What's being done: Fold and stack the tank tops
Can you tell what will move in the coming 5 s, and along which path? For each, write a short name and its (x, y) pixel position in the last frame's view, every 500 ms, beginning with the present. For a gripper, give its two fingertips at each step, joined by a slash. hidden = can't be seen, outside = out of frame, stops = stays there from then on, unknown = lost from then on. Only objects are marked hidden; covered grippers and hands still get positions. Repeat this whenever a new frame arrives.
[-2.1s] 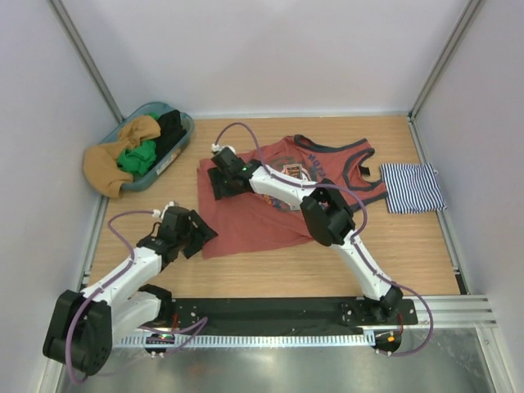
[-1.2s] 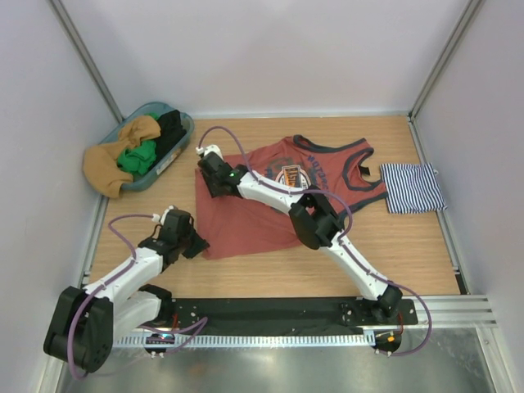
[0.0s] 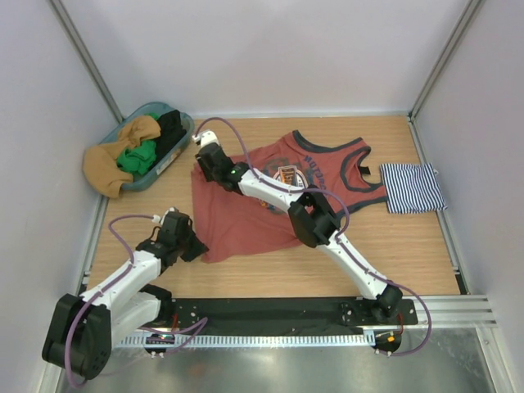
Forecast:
robot's left gripper: (206, 249)/(206, 249) (206, 249)/(206, 249) (208, 250)/(208, 250) (207, 251)/(207, 251) (202, 256)/(210, 250) (199, 263)/(214, 252) (199, 266)/(213, 256) (199, 268)/(212, 258) (204, 272)/(216, 264) (216, 271)/(217, 270) (216, 267)/(216, 266)
robot's right gripper: (207, 171)/(217, 166) (212, 176)/(213, 175) (199, 153)/(200, 152) (195, 152)/(217, 141) (249, 153)/(271, 148) (320, 213)/(337, 215) (327, 242)/(339, 246) (334, 239)/(335, 239) (341, 237)/(341, 237) stops

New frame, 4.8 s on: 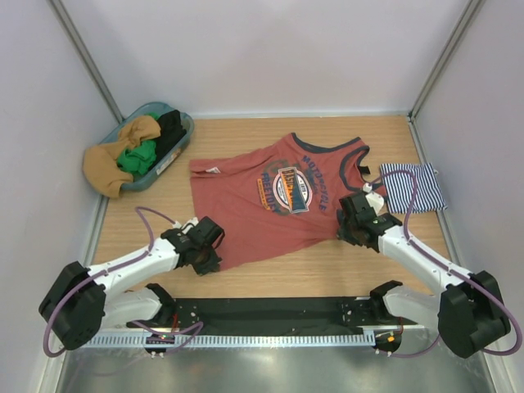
red tank top with dark trim: (278, 199) (280, 199) (279, 197) (278, 195) (277, 193) (279, 191) stops
robot's left gripper: (216, 269)/(217, 269) (214, 262)/(214, 262) (204, 254)/(204, 254) (193, 250)/(194, 250) (198, 233)/(198, 233) (195, 218)/(195, 218) (195, 205)/(195, 205) (194, 205)/(196, 203) (185, 206)/(201, 193) (198, 233)/(213, 221) (199, 234)/(211, 224)
robot's right gripper: (342, 235)/(342, 235) (347, 235)/(347, 235) (335, 238)/(335, 238) (326, 237)/(326, 238) (320, 206)/(321, 206) (319, 191)/(320, 191) (315, 178)/(316, 178) (312, 175)/(315, 176) (315, 180)/(329, 185) (320, 208)/(336, 214) (324, 207)/(333, 211)

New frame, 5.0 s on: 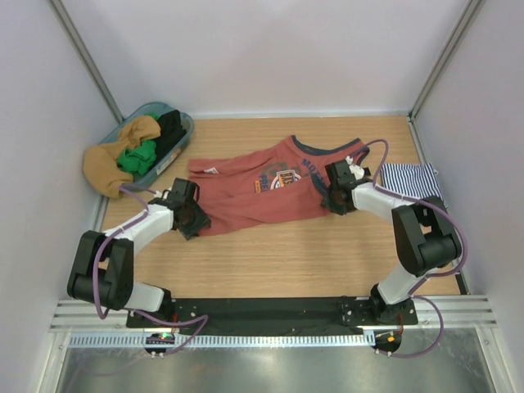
red tank top with dark trim: (281, 188) (282, 190) (283, 200) (282, 203) (282, 203) (282, 203) (282, 202) (285, 197) (286, 195) (286, 193) (287, 188)
robot's left gripper: (199, 234)/(208, 225) (199, 229)/(199, 229) (192, 239)/(192, 239) (167, 251)/(183, 230) (169, 207)/(189, 190) (185, 177)/(202, 166) (195, 172)/(199, 170) (188, 163)/(201, 157) (196, 169)/(200, 167) (195, 155)/(195, 155) (196, 144)/(199, 141)
robot's right gripper: (326, 207)/(332, 210) (330, 206)/(331, 207) (326, 225)/(333, 227) (323, 215)/(340, 220) (299, 163)/(314, 167) (292, 148)/(305, 150) (295, 151)/(296, 152) (303, 147)/(304, 147) (302, 147)/(303, 147) (303, 146)/(304, 146) (307, 141)/(308, 142)

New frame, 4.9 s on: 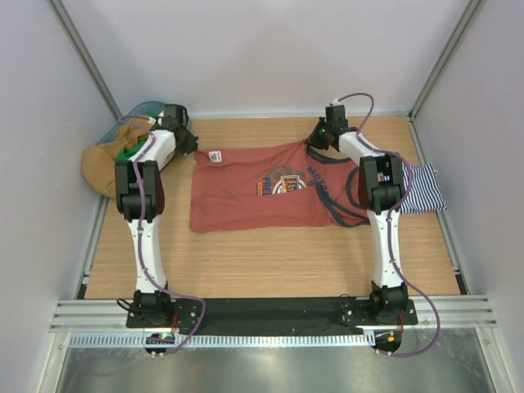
robot's left gripper: (196, 148)/(196, 148) (200, 148)/(207, 141) (206, 144)/(206, 144) (201, 140)/(201, 140) (200, 144)/(200, 144) (200, 168)/(200, 168) (199, 180)/(199, 180) (187, 198)/(200, 191) (187, 180)/(201, 172) (201, 185)/(204, 183) (195, 192)/(205, 187)
robot's right gripper: (307, 143)/(308, 143) (307, 140)/(308, 140) (307, 139)/(308, 140) (306, 136)/(307, 137) (311, 135)/(312, 136) (315, 161)/(316, 161) (319, 176)/(320, 176) (322, 186)/(331, 192) (323, 173)/(331, 178) (322, 191)/(322, 191) (324, 200)/(327, 201)

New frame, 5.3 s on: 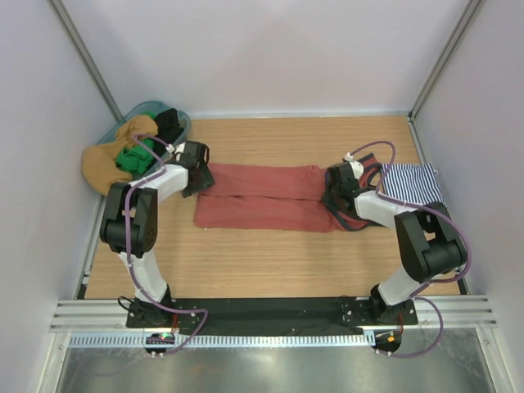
red tank top with dark trim: (290, 196) (289, 196) (280, 189) (281, 191) (287, 199) (288, 206) stops
robot's left gripper: (193, 193)/(208, 185) (204, 189)/(204, 189) (204, 231)/(204, 231) (259, 258)/(259, 258) (268, 271)/(268, 271) (267, 281)/(267, 281) (268, 284)/(268, 284) (265, 286)/(286, 280) (248, 291)/(271, 287) (217, 273)/(240, 270) (228, 276)/(249, 274)
robot's right gripper: (324, 199)/(328, 201) (321, 195)/(325, 198) (294, 162)/(299, 164) (278, 151)/(291, 155) (308, 132)/(327, 139) (323, 151)/(341, 157) (327, 140)/(327, 140) (307, 124)/(323, 132) (320, 134)/(338, 141) (320, 239)/(333, 241) (316, 284)/(330, 285)

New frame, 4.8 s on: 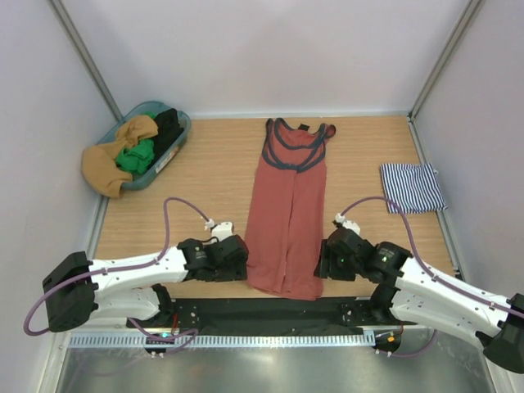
red tank top with dark trim: (288, 210) (288, 210) (288, 209) (290, 201) (292, 187) (292, 179) (292, 171) (292, 171) (292, 171) (293, 172) (290, 185)
robot's left gripper: (223, 275)/(245, 274) (231, 277)/(253, 276) (249, 278)/(249, 278) (252, 266)/(252, 266) (261, 216)/(261, 216) (259, 175)/(259, 175) (265, 165)/(267, 164) (236, 186)/(258, 180) (247, 211)/(265, 207) (257, 212)/(264, 210) (257, 232)/(257, 231)
robot's right gripper: (315, 274)/(330, 275) (315, 291)/(329, 293) (319, 294)/(319, 294) (316, 270)/(316, 270) (325, 219)/(325, 219) (321, 178)/(321, 178) (326, 167)/(328, 168) (326, 186)/(343, 193) (319, 215)/(330, 220) (322, 220)/(322, 220) (332, 228)/(332, 228)

